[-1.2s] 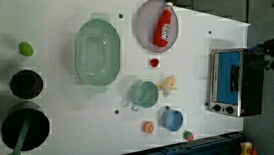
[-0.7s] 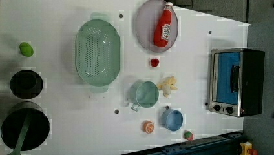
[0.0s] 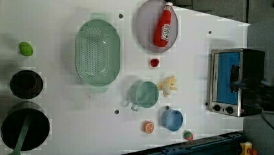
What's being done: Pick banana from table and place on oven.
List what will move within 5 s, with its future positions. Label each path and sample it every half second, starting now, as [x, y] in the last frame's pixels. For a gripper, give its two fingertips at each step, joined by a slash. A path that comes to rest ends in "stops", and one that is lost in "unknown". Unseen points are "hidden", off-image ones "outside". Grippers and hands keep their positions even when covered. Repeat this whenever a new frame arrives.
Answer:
peeled toy banana: [168, 86] [168, 86] [168, 86] [168, 85] [169, 84] [169, 83] [193, 77] [218, 75] [243, 77] [267, 79] [267, 84]
black robot gripper: [230, 84]/[243, 101] [195, 84]/[209, 97] [178, 77]/[190, 89] [169, 77]/[180, 87] [167, 80]/[176, 87] [165, 82]/[173, 87] [187, 77]/[197, 82] outside outside outside outside

